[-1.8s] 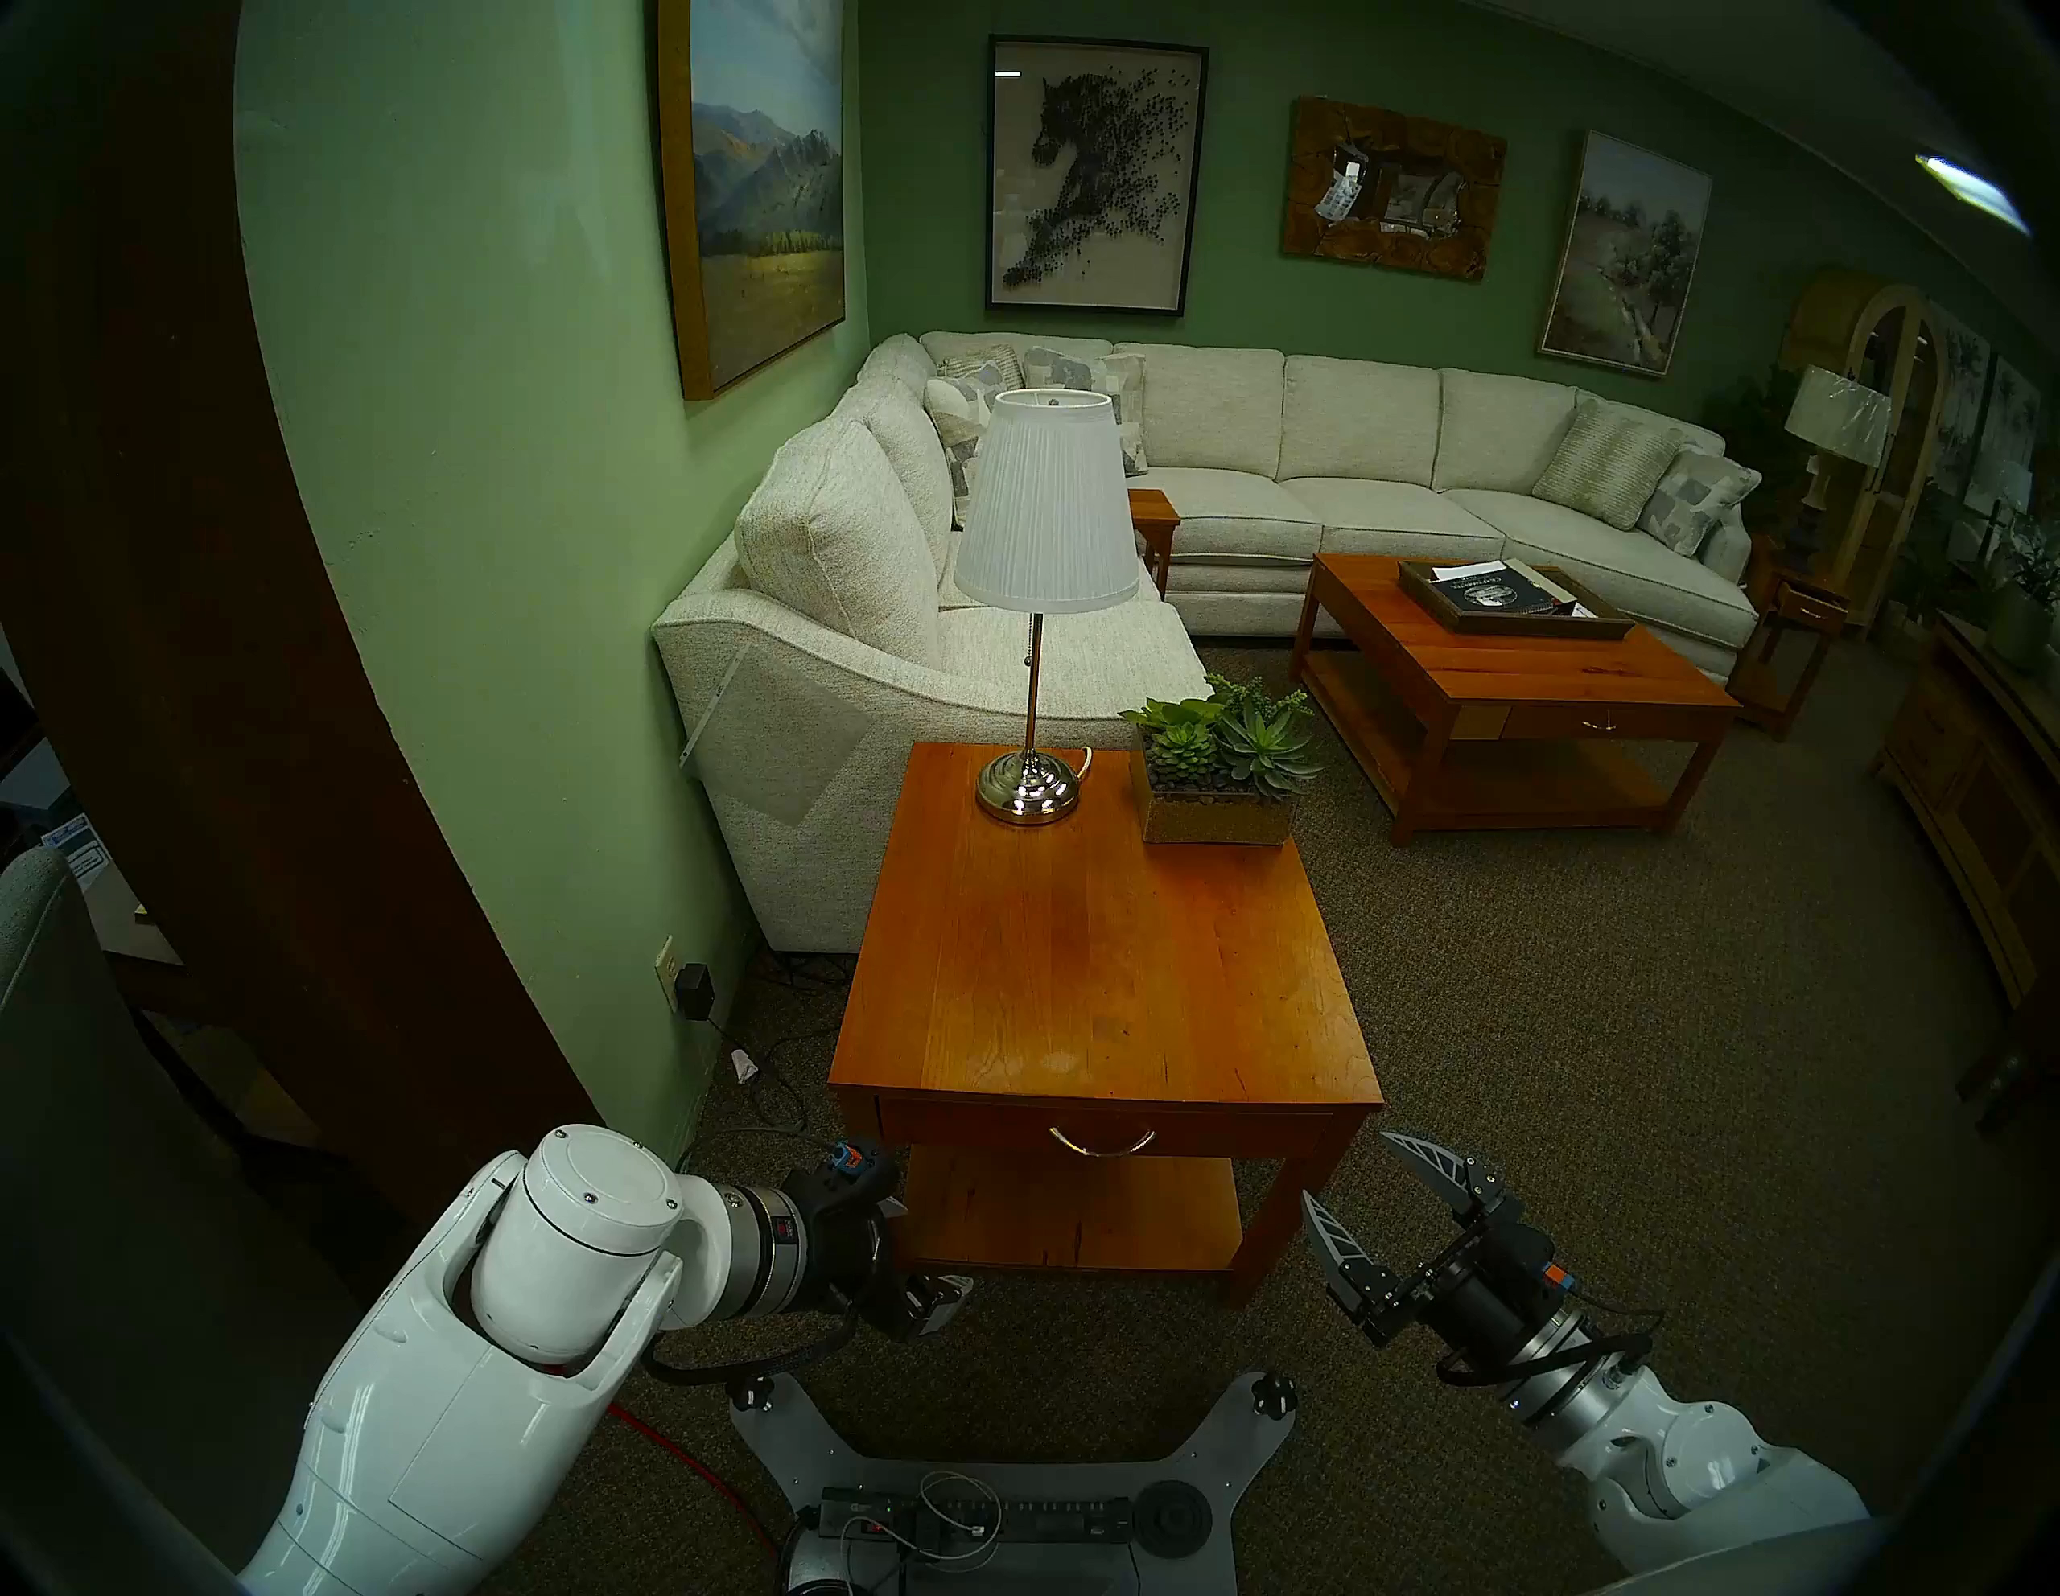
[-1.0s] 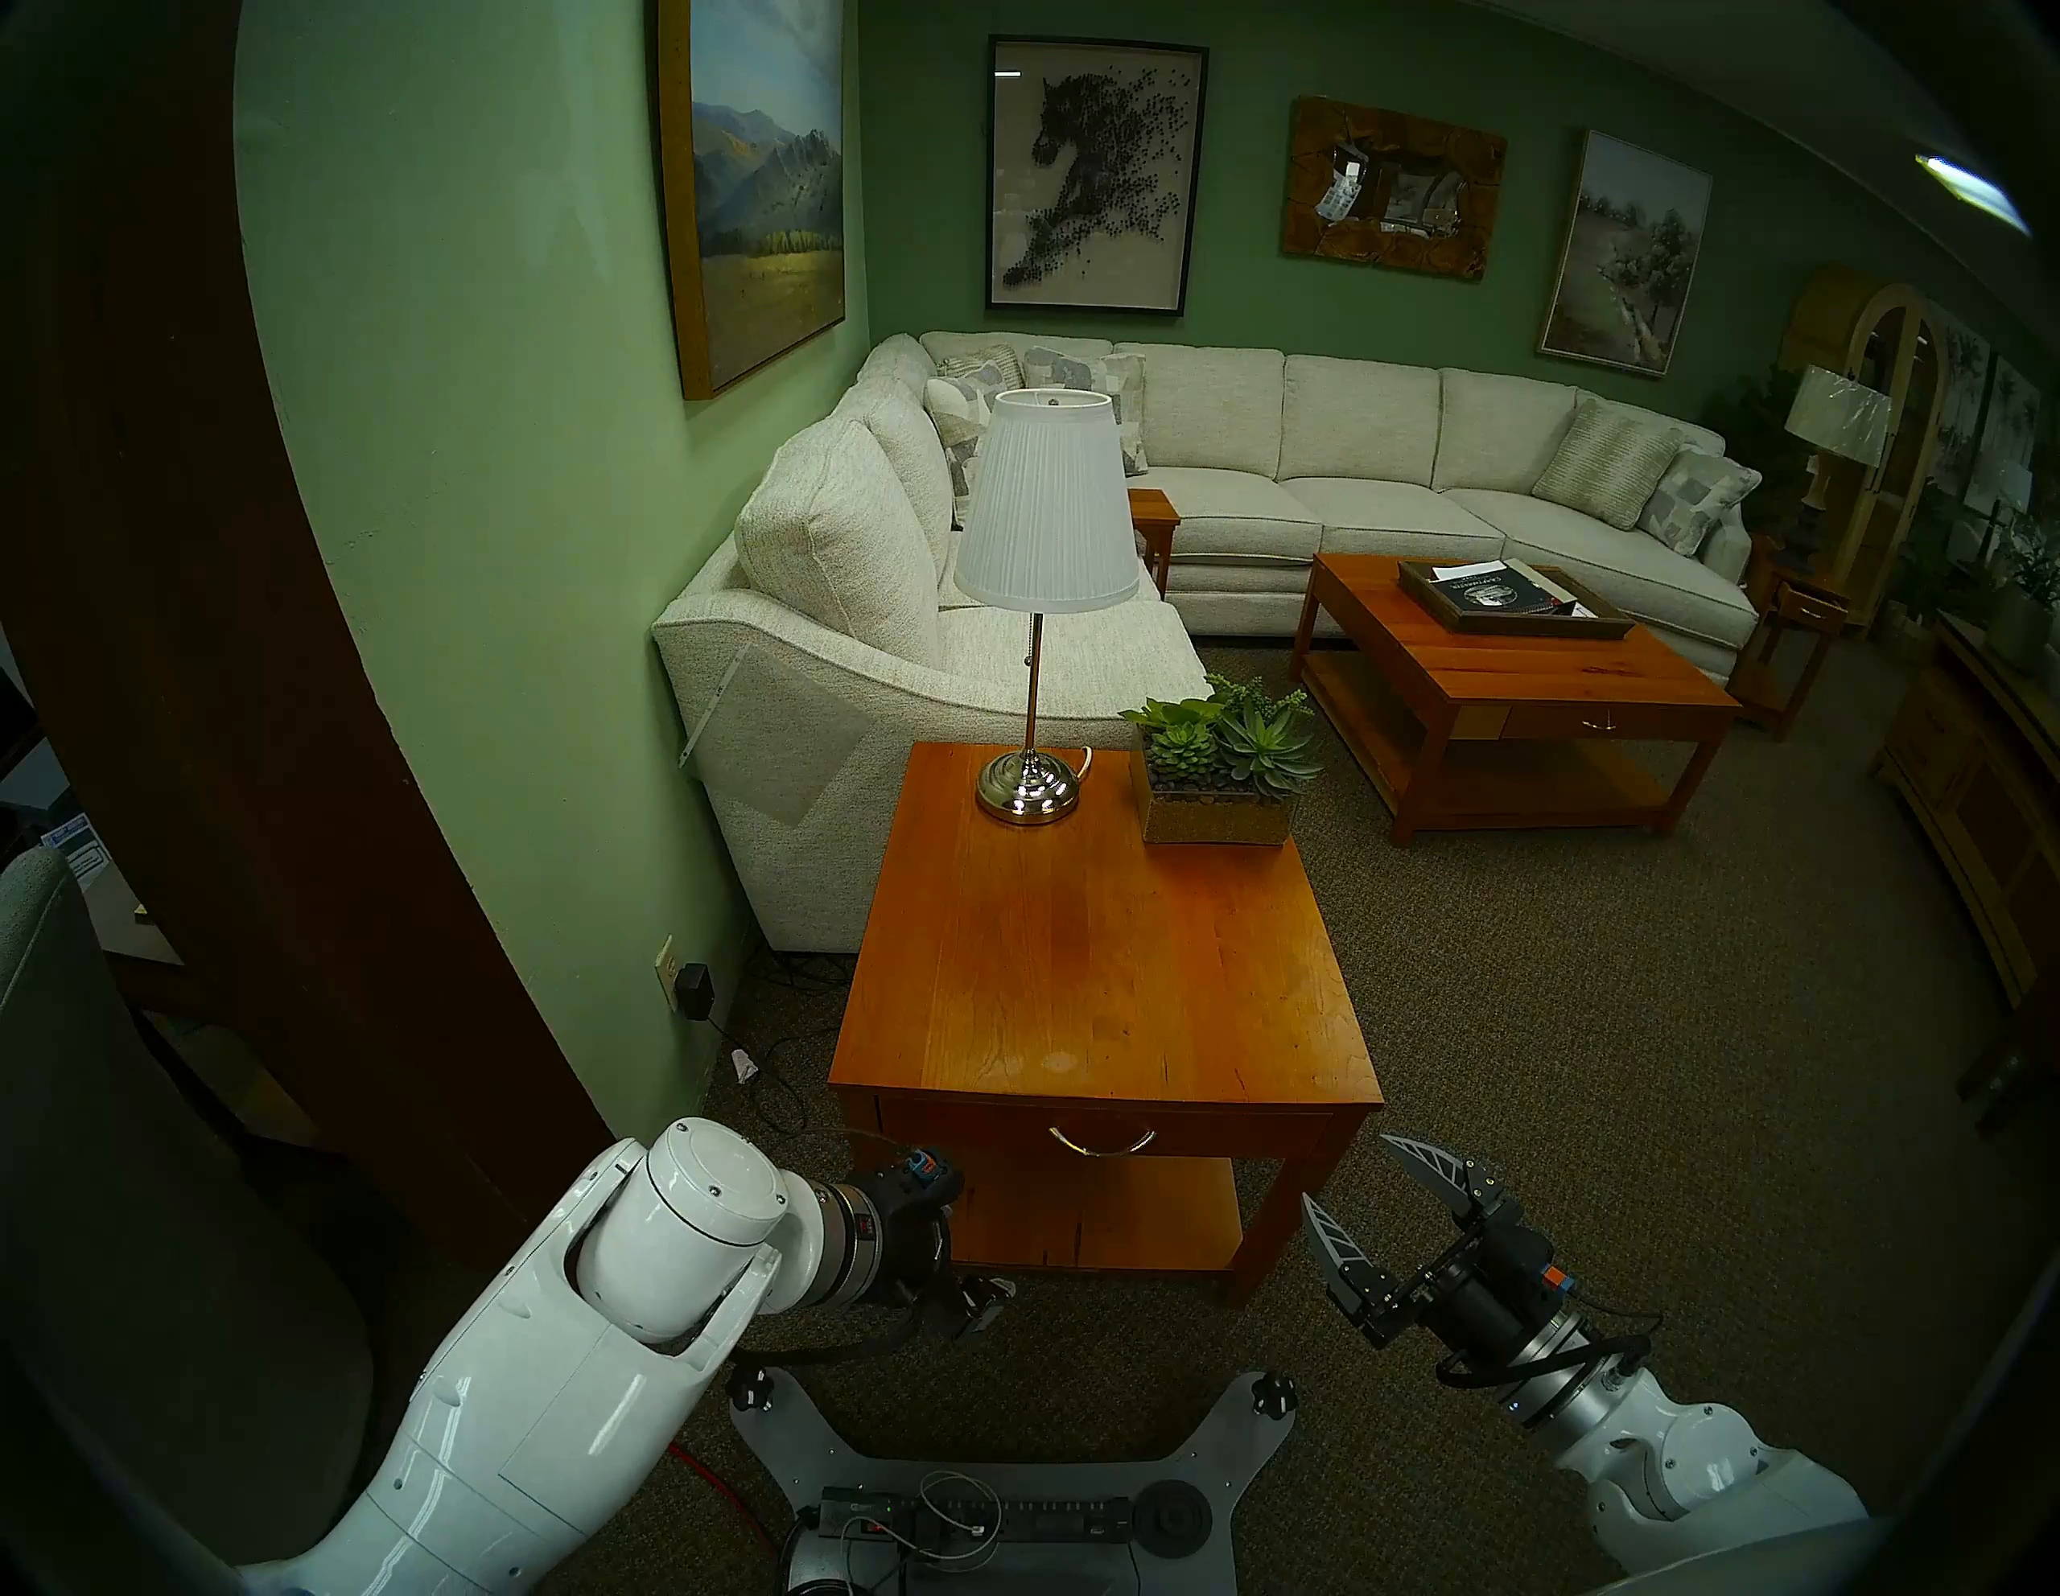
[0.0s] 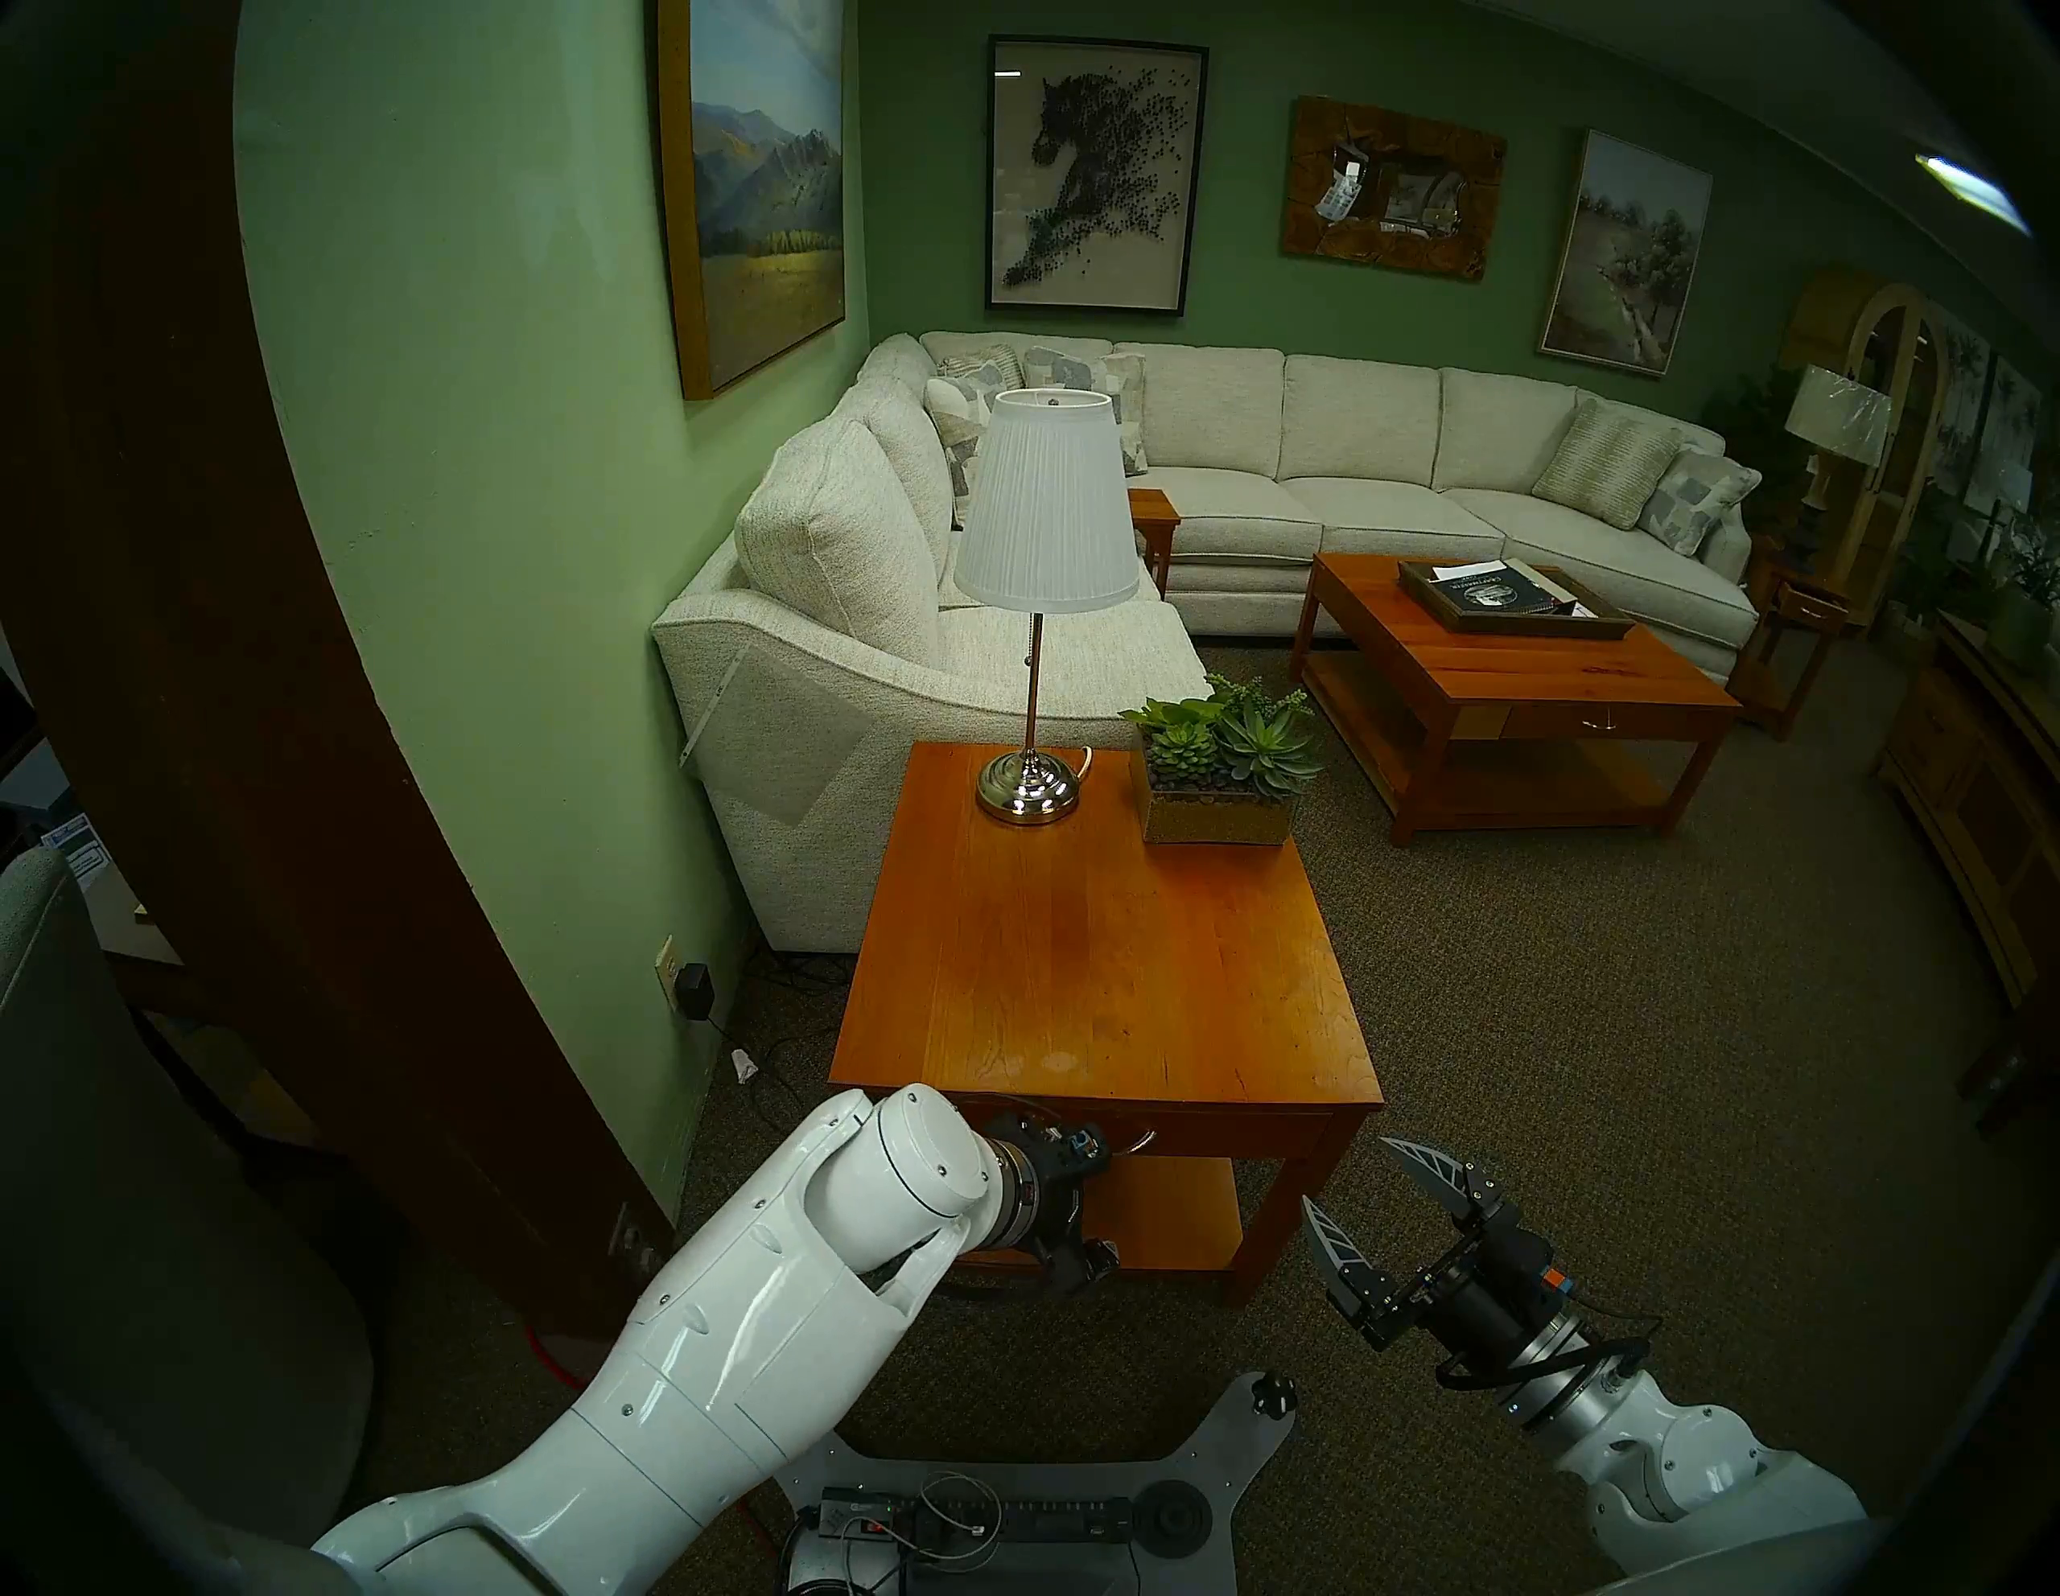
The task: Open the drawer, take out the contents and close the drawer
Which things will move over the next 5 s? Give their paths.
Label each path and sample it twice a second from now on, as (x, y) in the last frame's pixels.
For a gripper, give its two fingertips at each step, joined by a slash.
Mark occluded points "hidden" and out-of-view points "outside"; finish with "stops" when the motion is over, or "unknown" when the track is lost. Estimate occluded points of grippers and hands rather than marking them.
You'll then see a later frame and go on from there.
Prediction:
wooden drawer with metal handle: (1104, 1123) (1104, 1123) (1104, 1123) (1104, 1123) (1104, 1123) (1104, 1123) (1104, 1123) (1105, 1143) (1106, 1169) (1107, 1197) (1107, 1209)
robot's left gripper: (1063, 1165)/(1104, 1251) (1077, 1154)/(1117, 1238) (1098, 1146)/(1134, 1231) (1101, 1169)/(1133, 1254) (1086, 1171)/(1117, 1254) (1094, 1155)/(1126, 1236) (1096, 1155)/(1126, 1236) (1096, 1170)/(1122, 1253) (1095, 1249)/(1116, 1340) (1096, 1332)/(1109, 1432) (1092, 1358)/(1097, 1465)

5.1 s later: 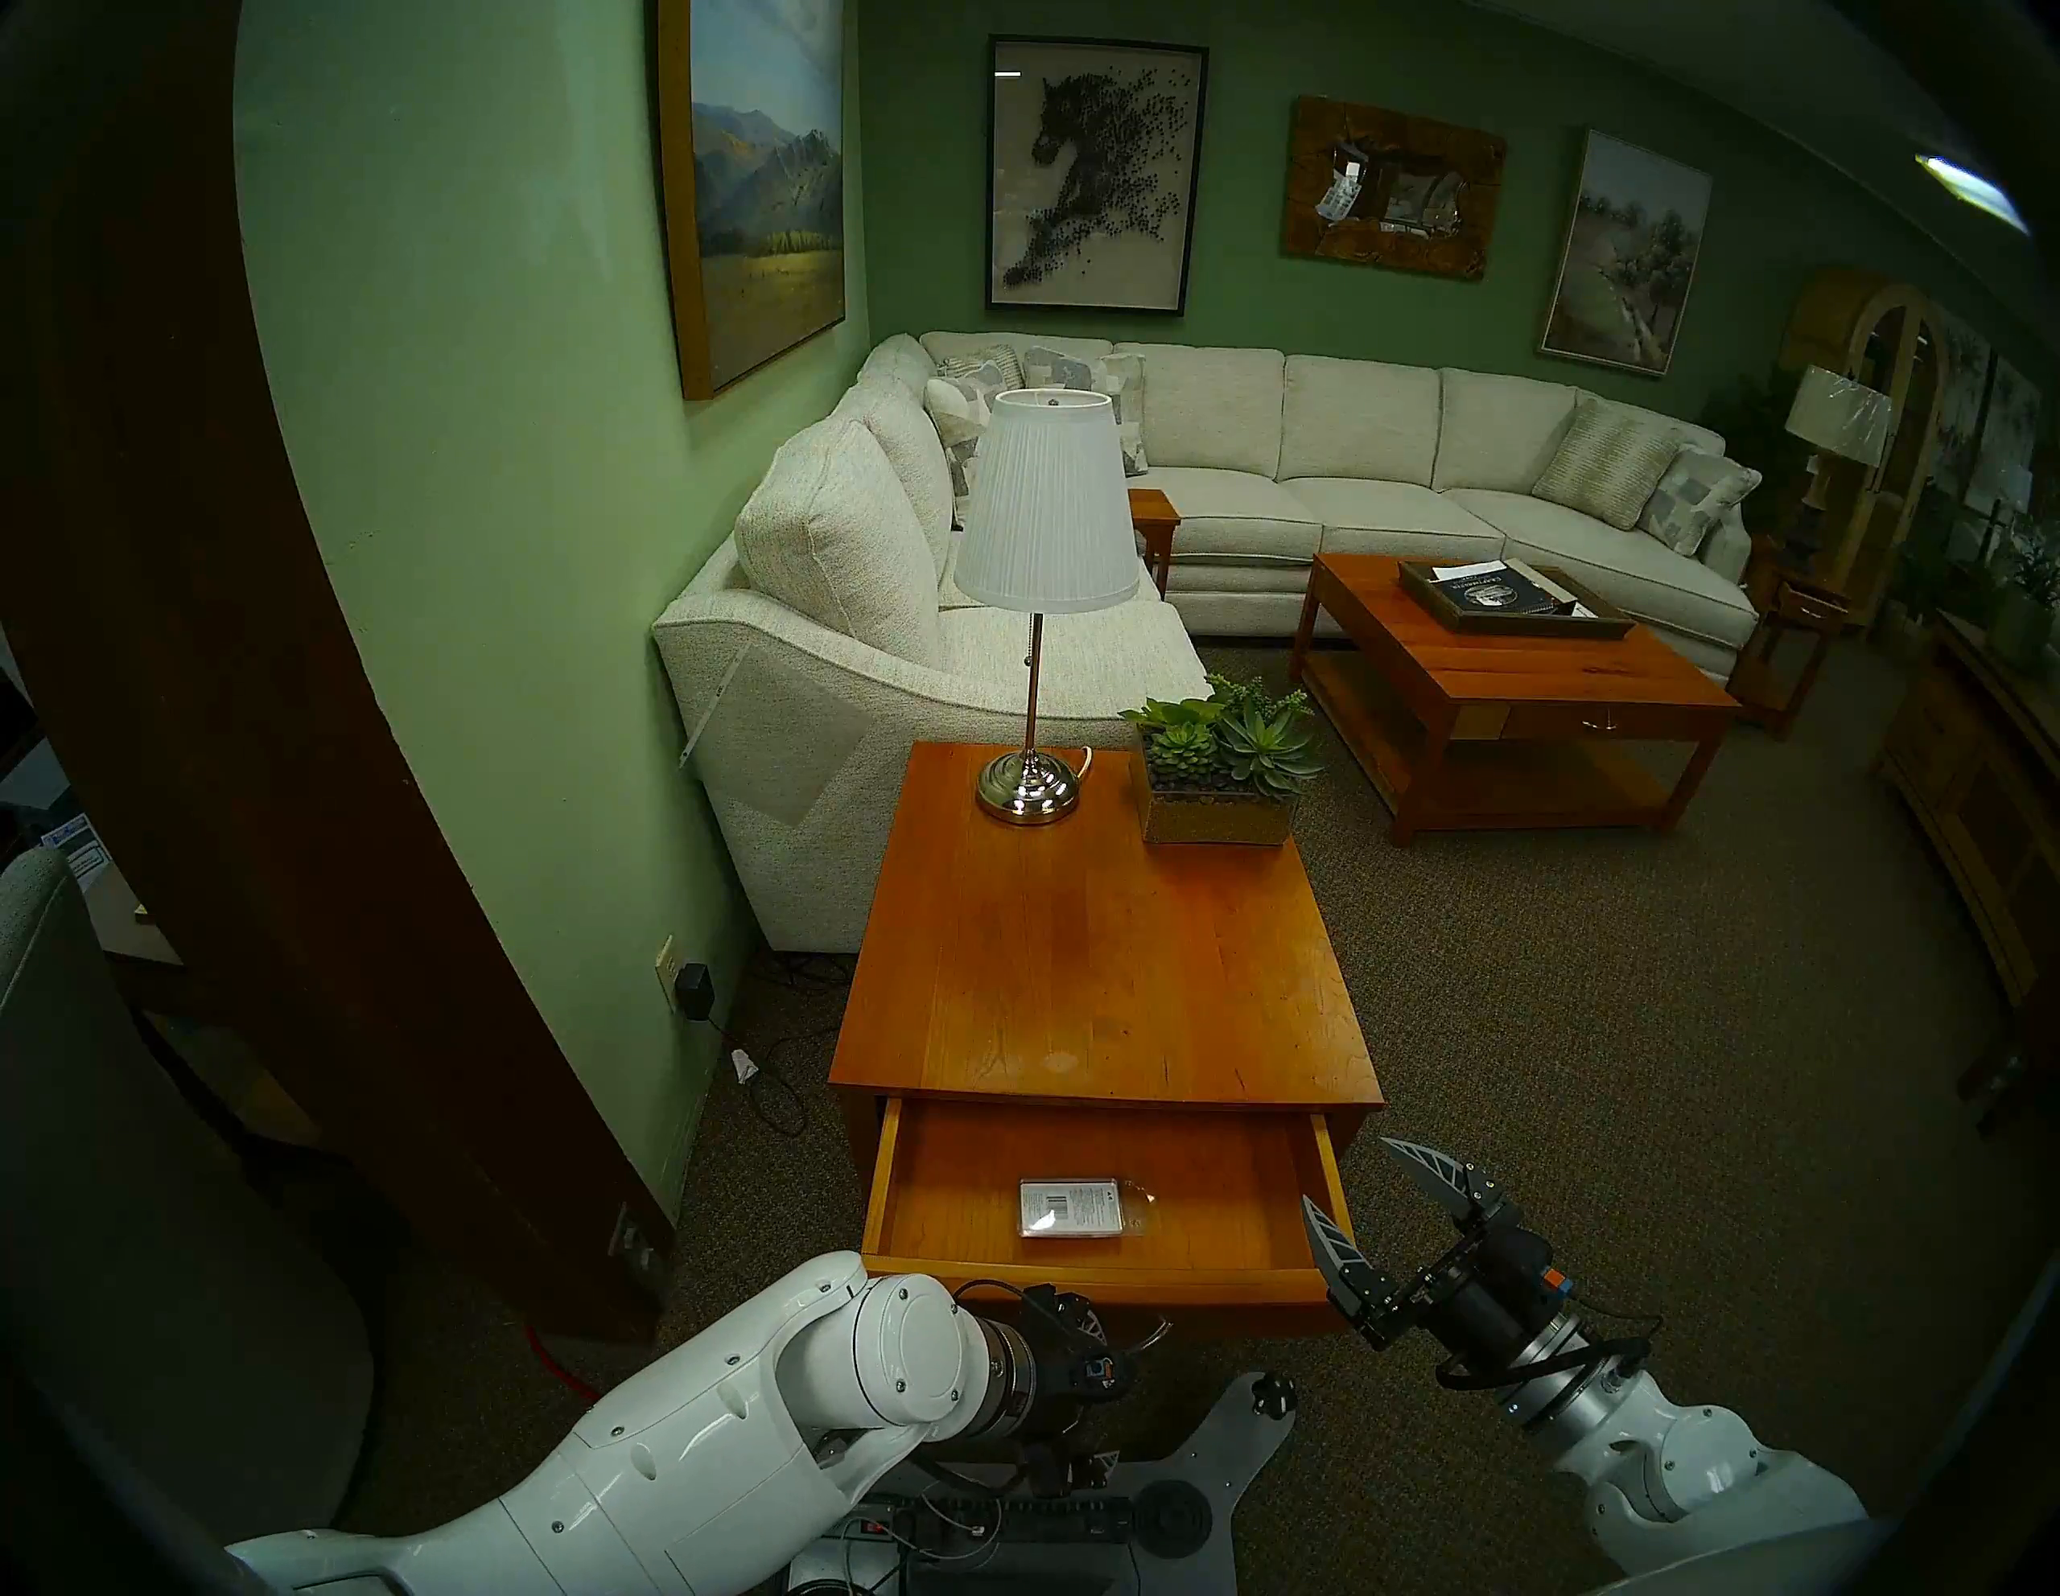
small white plastic package: (1078, 1207) (1078, 1207) (1078, 1207) (1078, 1207) (1078, 1207) (1078, 1207) (1081, 1214) (1081, 1237) (1090, 1225) (1102, 1204) (1098, 1154)
robot's left gripper: (1095, 1356)/(1100, 1465) (1124, 1294)/(1132, 1410) (1089, 1162)/(1118, 1268) (1039, 1123)/(1078, 1207) (1025, 1144)/(1066, 1218) (1031, 1156)/(1069, 1228) (1036, 1166)/(1071, 1241) (1045, 1194)/(1078, 1269) (1043, 1205)/(1071, 1268) (1072, 1209)/(1073, 1213) (1101, 1163)/(1103, 1167)

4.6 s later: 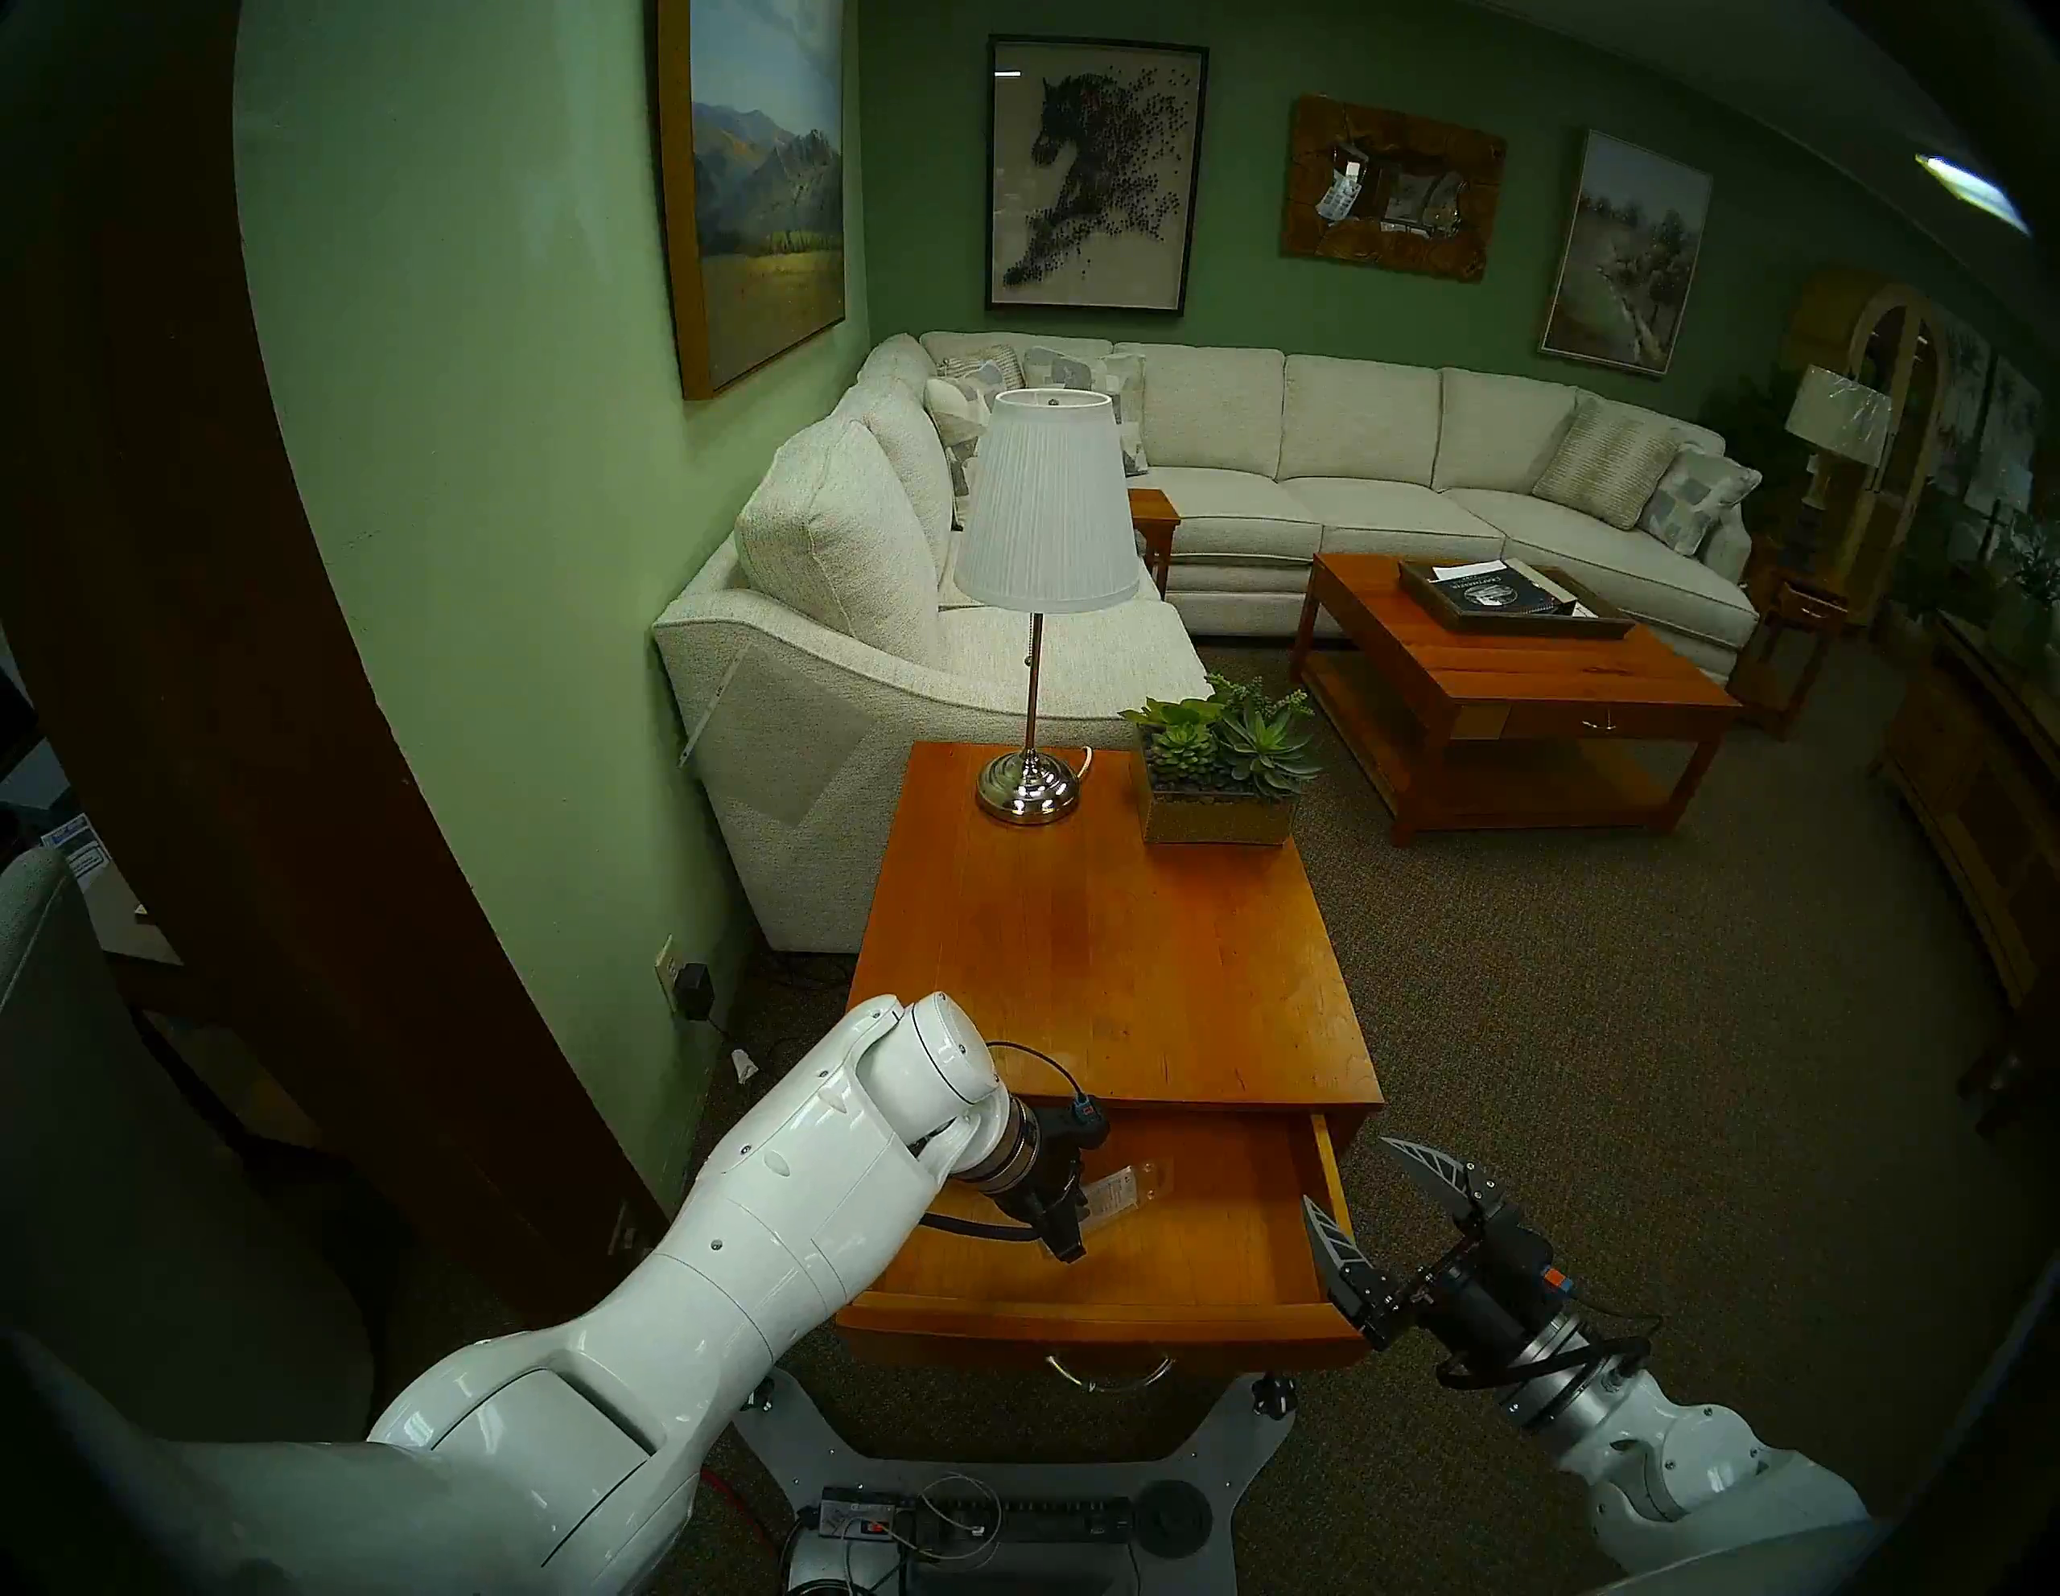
small white plastic package: (1104, 1200) (1096, 1143) (1088, 1085) (1077, 1039) (1062, 1025) stops
robot's left gripper: (1077, 1201)/(1079, 1206) (1103, 1146)/(1105, 1150) (1076, 1061)/(1080, 1064) (1067, 1035)/(1071, 1037) (1032, 995)/(1092, 1019) (1034, 956)/(1100, 982) (1061, 956)/(1122, 996) (1007, 950)/(1067, 995) (951, 992)/(1004, 1045) (892, 1040)/(934, 1107) (888, 1093)/(912, 1182)

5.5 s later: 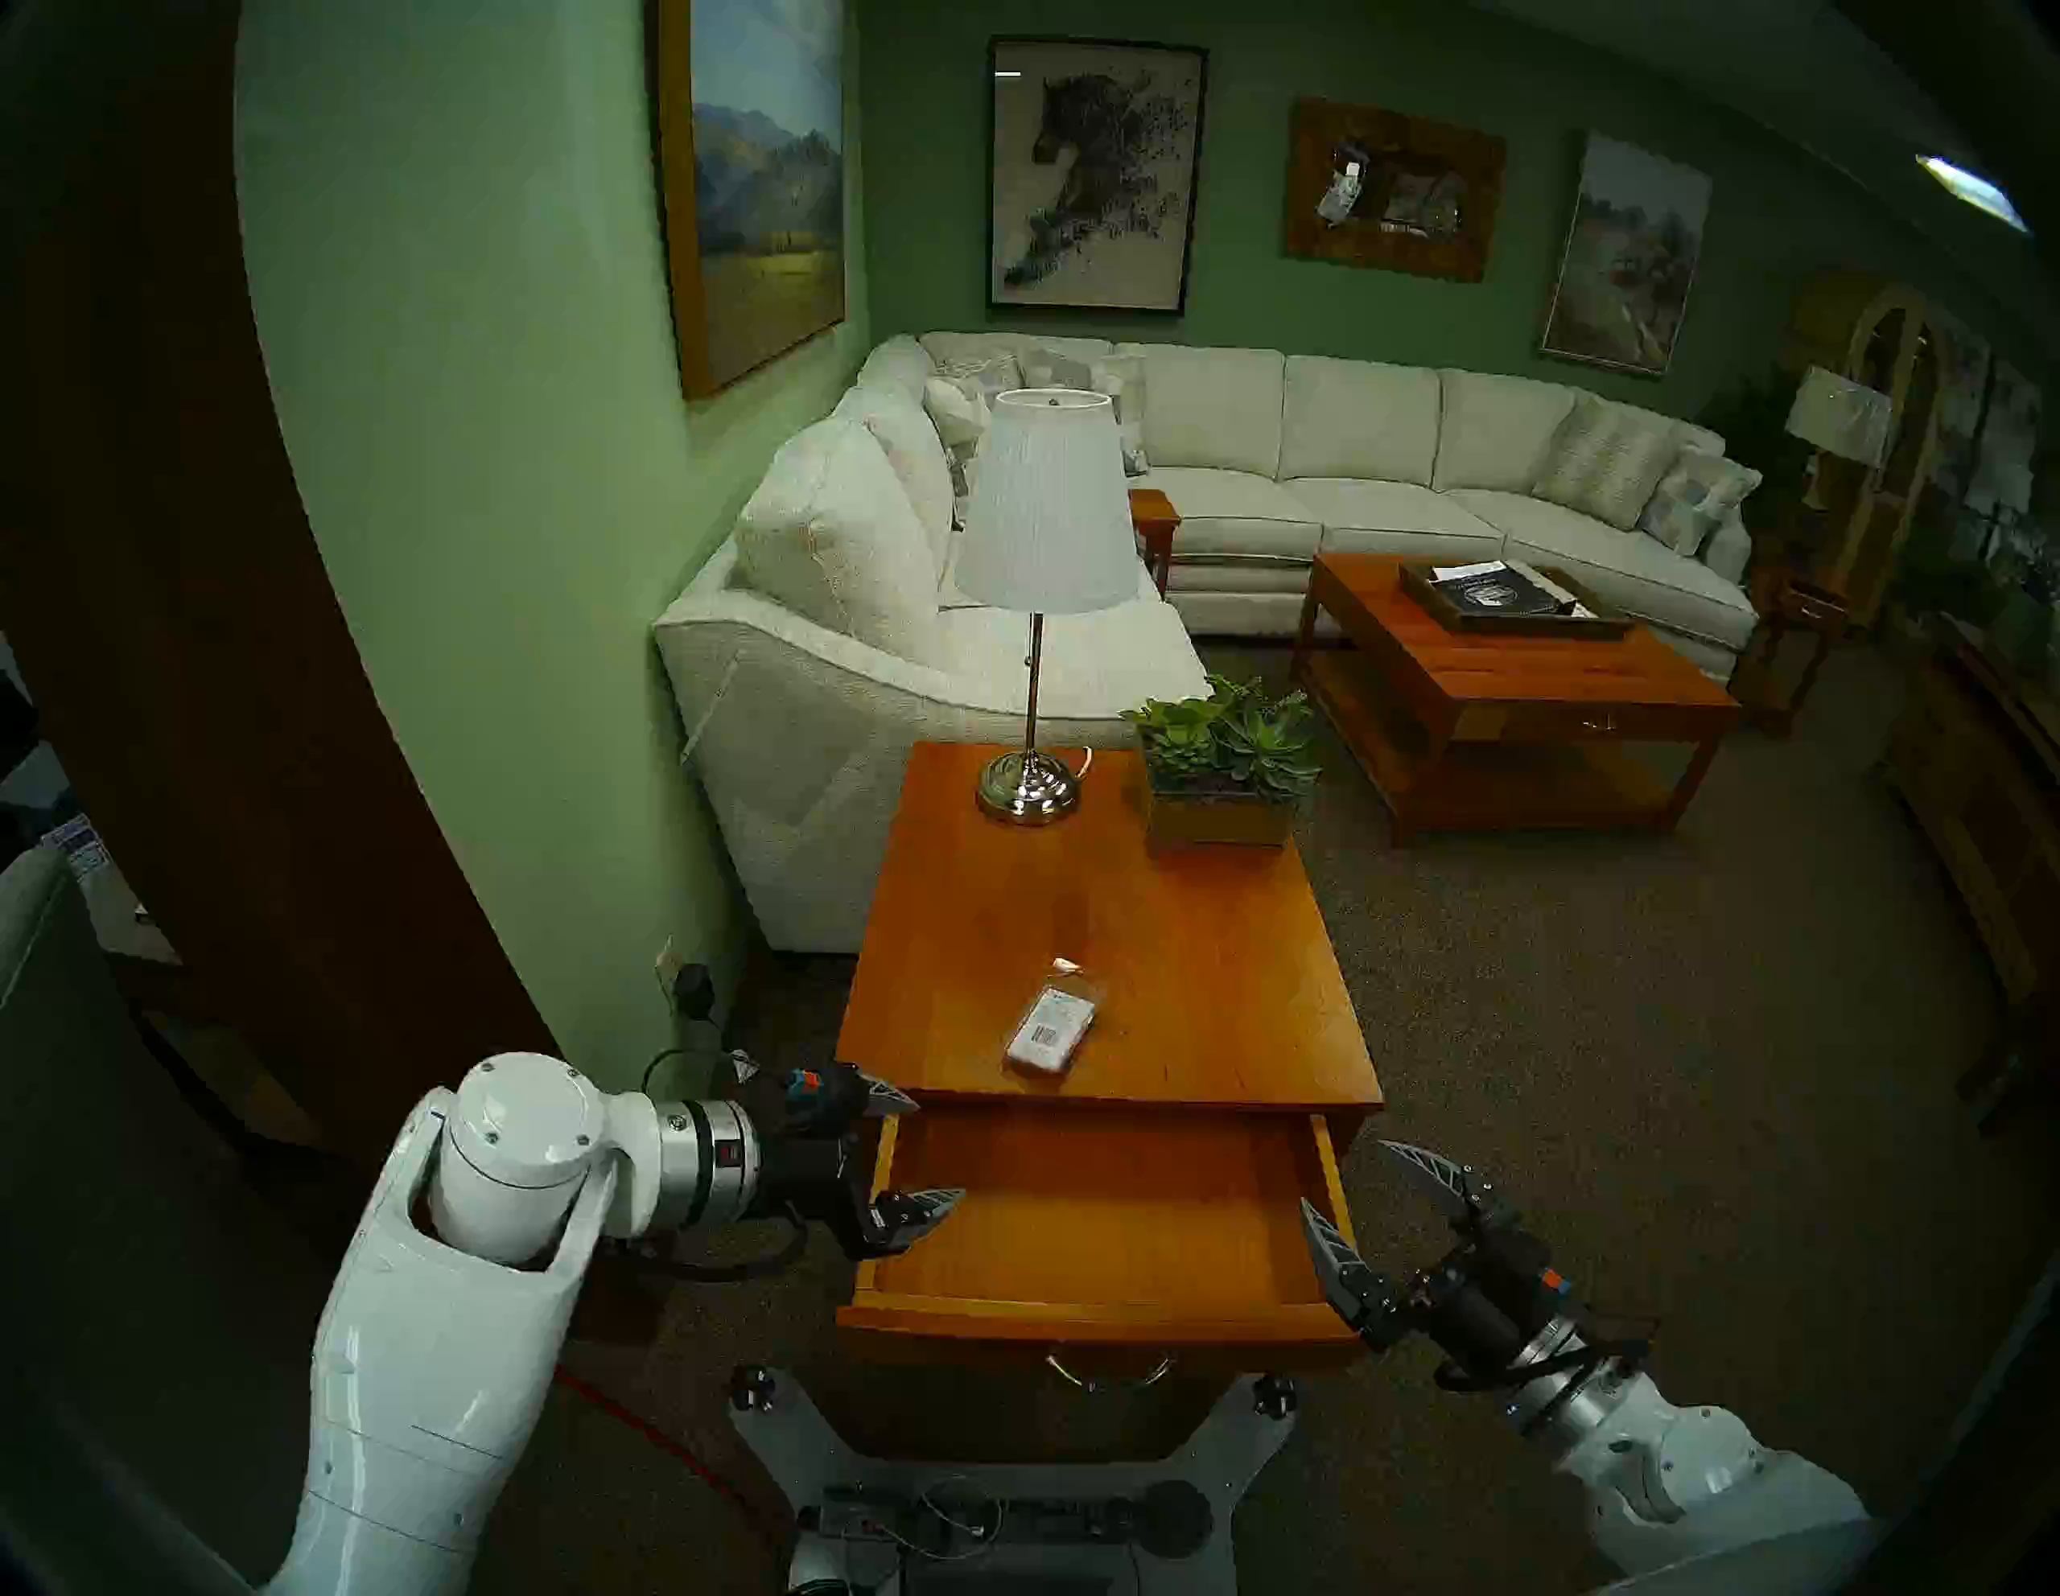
robot's right gripper: (1416, 1191)/(1345, 1250) (1416, 1189)/(1344, 1249) (1416, 1189)/(1344, 1248) (1410, 1192)/(1339, 1252) (1395, 1270)/(1327, 1341) (1400, 1396)/(1333, 1474) (1430, 1477)/(1361, 1549) (1435, 1525)/(1369, 1584) (1413, 1481)/(1349, 1535) (1417, 1442)/(1353, 1485) (1386, 1388)/(1323, 1425)

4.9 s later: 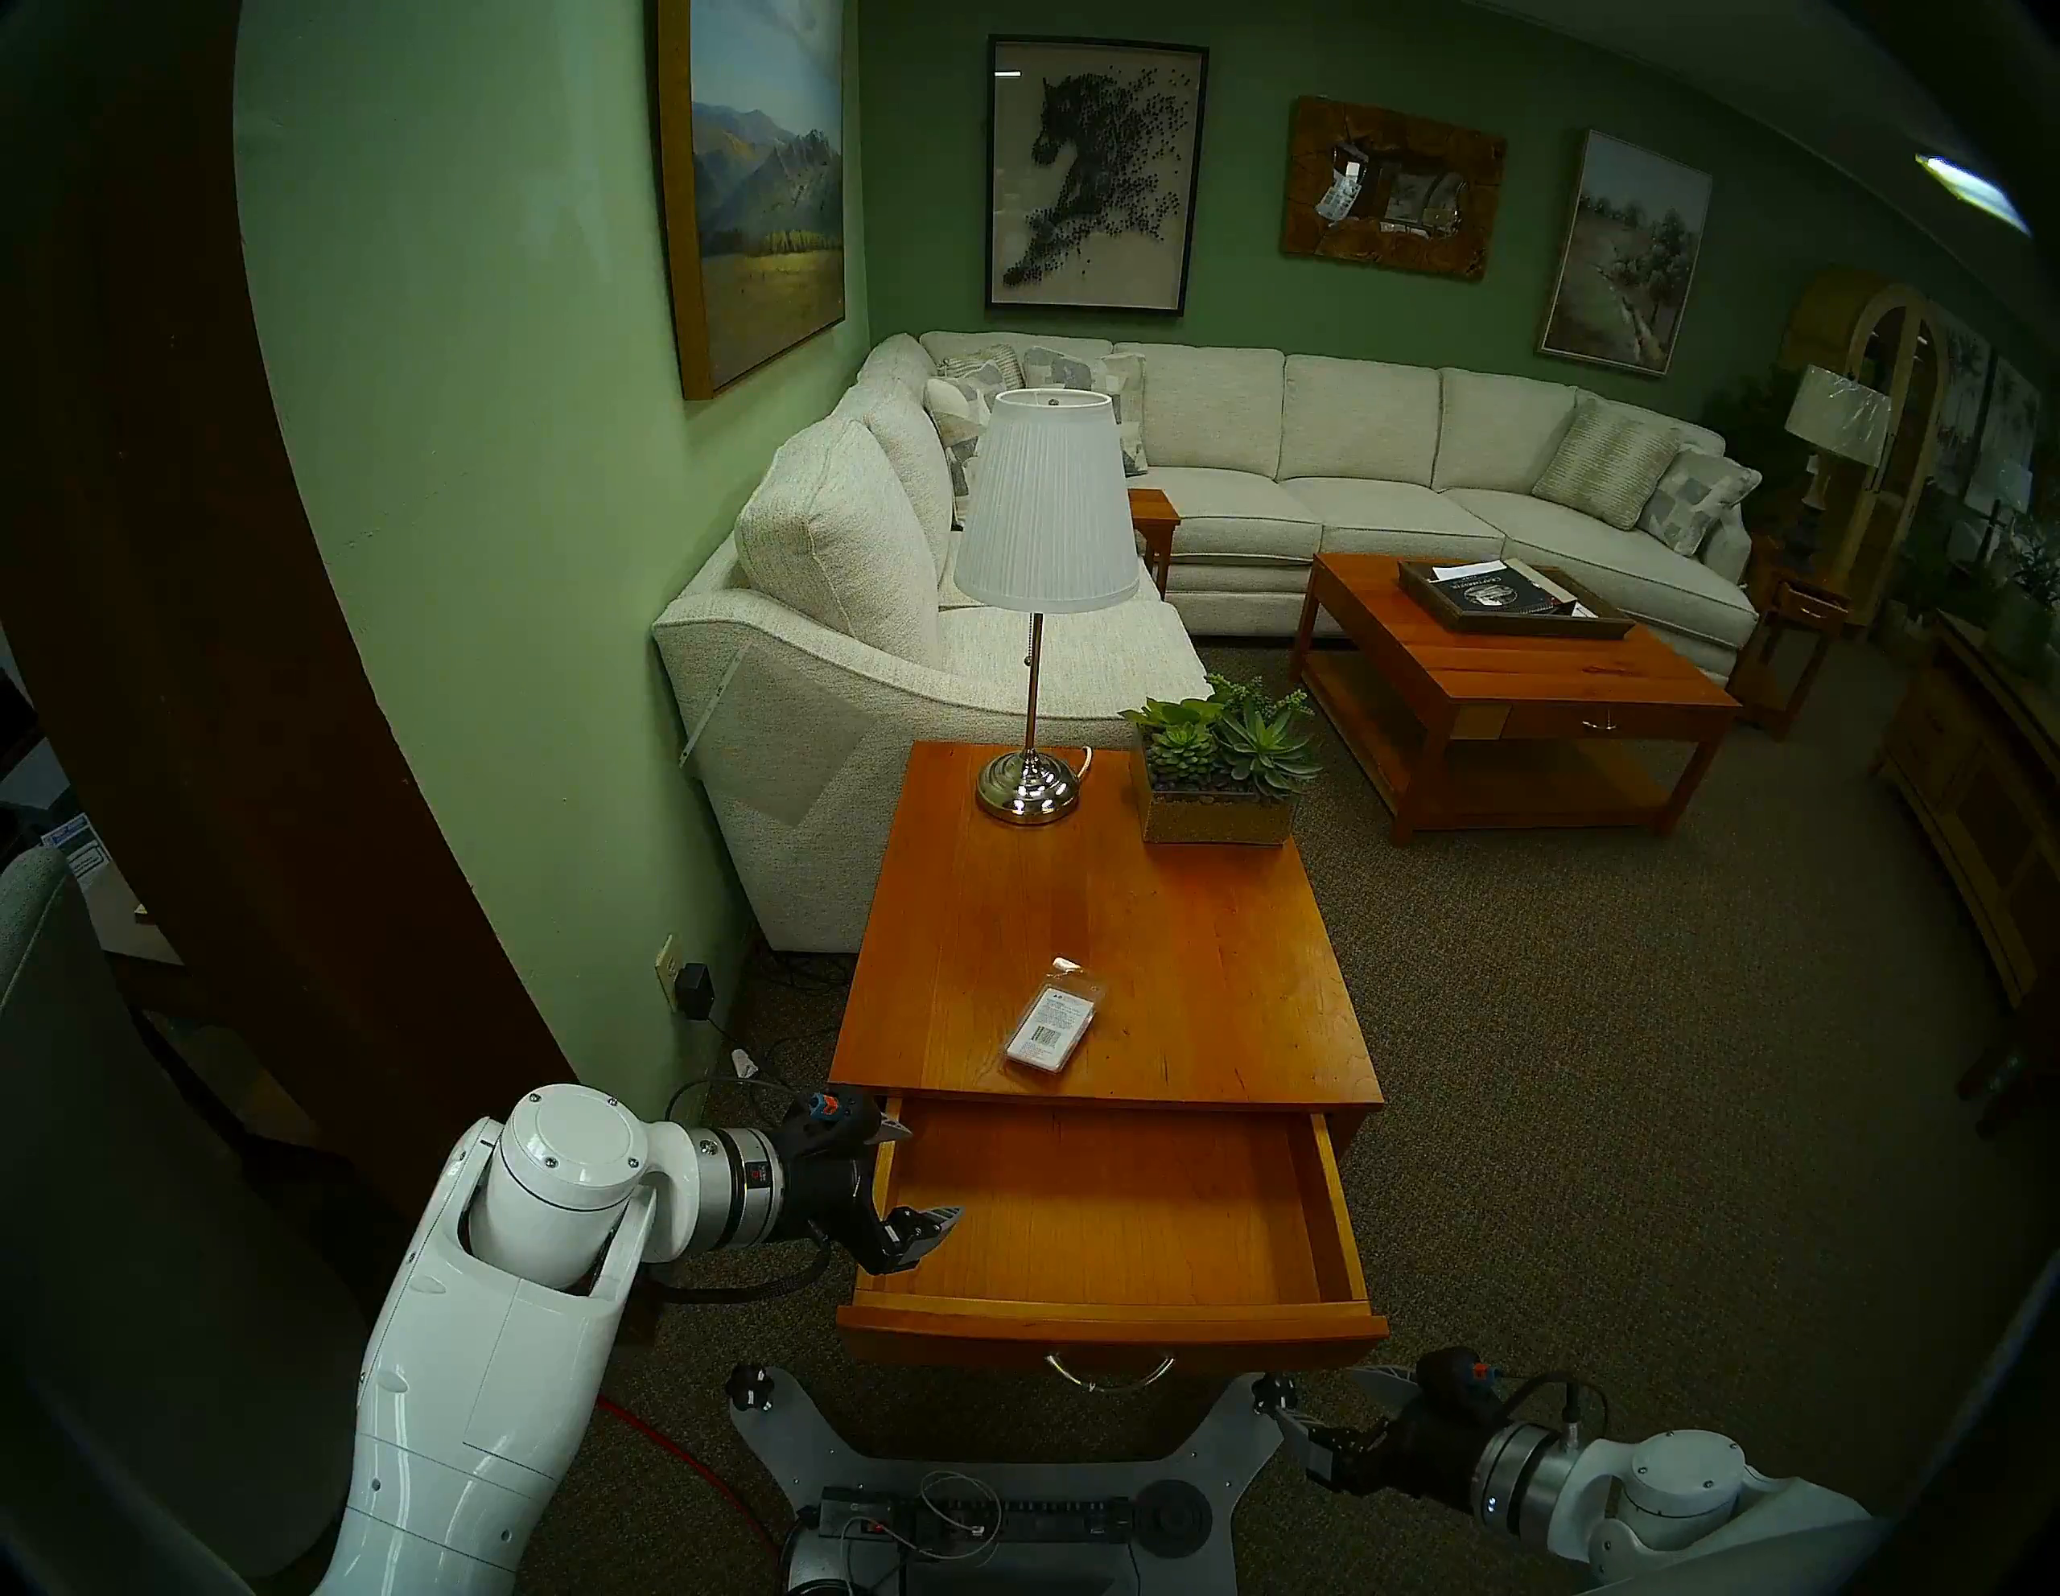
wooden drawer with metal handle: (1111, 1229) (1110, 1210) (1107, 1189) (1107, 1169) stops
robot's right gripper: (1387, 1406)/(1323, 1445) (1378, 1350)/(1314, 1383) (1349, 1293)/(1284, 1323) (1328, 1208)/(1263, 1233) (1311, 1171)/(1245, 1189) (1287, 1142)/(1227, 1171) (1299, 1134)/(1250, 1184) (1287, 1241)/(1249, 1310) (1328, 1316)/(1280, 1375) (1299, 1323)/(1240, 1368) (1295, 1281)/(1232, 1313)

